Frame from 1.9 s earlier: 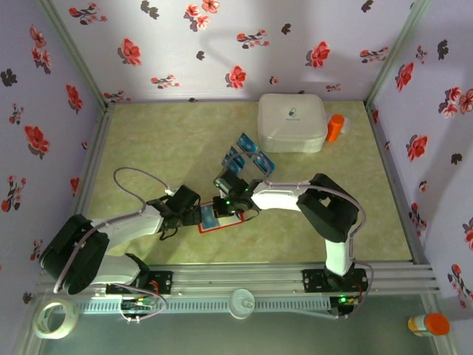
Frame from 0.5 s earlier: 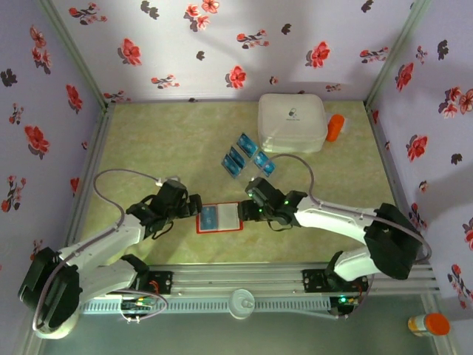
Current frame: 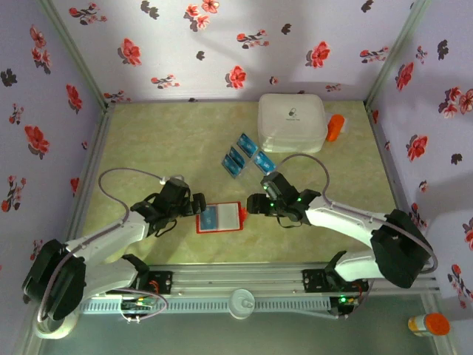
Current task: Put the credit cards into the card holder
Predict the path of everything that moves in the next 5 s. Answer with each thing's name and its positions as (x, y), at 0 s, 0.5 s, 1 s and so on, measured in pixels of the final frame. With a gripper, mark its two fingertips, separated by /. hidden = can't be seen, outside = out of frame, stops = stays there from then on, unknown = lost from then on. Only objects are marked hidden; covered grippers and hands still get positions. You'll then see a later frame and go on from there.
red card holder: (220, 217) (220, 217) (220, 217) (220, 217) (220, 217) (223, 216) (230, 216) (232, 217) stops
robot's left gripper: (175, 204)/(200, 200) (181, 207)/(206, 203) (193, 208)/(216, 204) (195, 208)/(218, 204) (198, 206)/(222, 203) (207, 200)/(228, 196) (220, 203)/(241, 200) (231, 203)/(252, 201) (238, 206)/(261, 204) (238, 206)/(259, 201) (237, 195)/(259, 190)
robot's right gripper: (251, 205)/(267, 206) (243, 209)/(253, 210) (250, 211)/(250, 211) (250, 211)/(250, 211) (250, 211)/(250, 211) (249, 211)/(250, 211) (249, 208)/(252, 208) (262, 201)/(271, 203) (276, 205)/(286, 208) (278, 212)/(288, 215) (280, 212)/(291, 214)

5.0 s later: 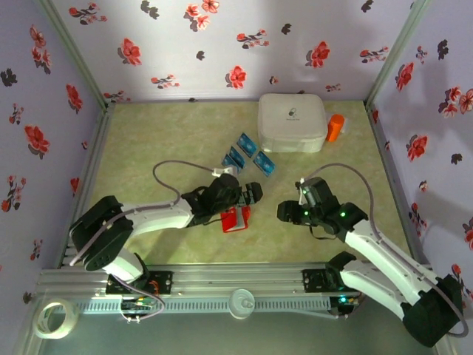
robot's left gripper: (237, 195)/(259, 189) (202, 168)/(223, 158) (179, 186)/(200, 174) (182, 191)/(204, 181) (196, 204)/(220, 201) (202, 208)/(227, 209) (198, 209)/(223, 211) stops
robot's right gripper: (280, 211)/(291, 213) (249, 202)/(259, 202) (206, 204)/(215, 202) (227, 210)/(234, 209) (235, 213)/(240, 213) (236, 214)/(241, 213) (236, 214)/(241, 214) (239, 207)/(244, 207) (248, 201)/(256, 202) (248, 206)/(254, 206) (249, 206)/(250, 206)

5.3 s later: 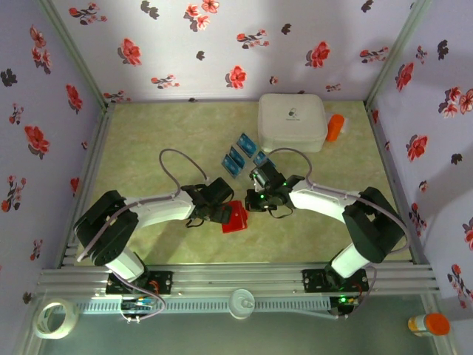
robot's right gripper: (248, 206)/(248, 206) (247, 206)/(249, 206) (248, 207)/(249, 207) (247, 207)/(247, 207) (240, 209)/(240, 209) (237, 211)/(237, 211) (236, 212)/(236, 212) stops

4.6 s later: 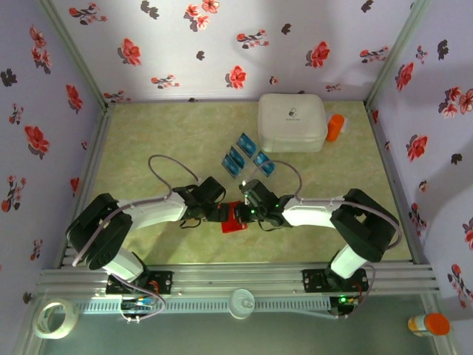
robot's left gripper: (198, 212)/(223, 213) (197, 212)/(223, 212) (197, 212)/(222, 212) (197, 212)/(222, 212) (197, 212)/(222, 212) (197, 212)/(222, 212) (197, 212)/(222, 212) (197, 212)/(222, 212) (188, 197)/(214, 195) (135, 169)/(164, 161) (115, 170)/(144, 164)
robot's right gripper: (237, 215)/(237, 215) (237, 215)/(237, 215) (236, 215)/(236, 215) (235, 215)/(235, 215) (235, 215)/(236, 215) (235, 215)/(236, 215) (233, 219)/(239, 219) (246, 213)/(256, 212) (276, 194)/(295, 197) (318, 171)/(342, 185) (339, 165)/(363, 177)

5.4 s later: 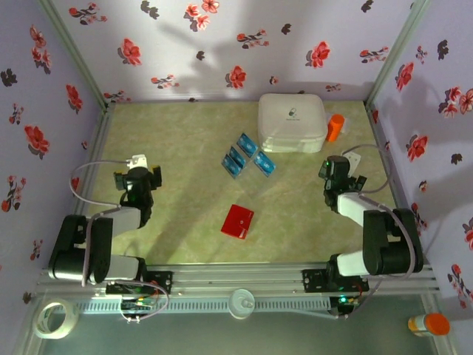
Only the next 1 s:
robot's right gripper: (333, 166)/(357, 176) (322, 168)/(347, 174) (322, 162)/(346, 168)

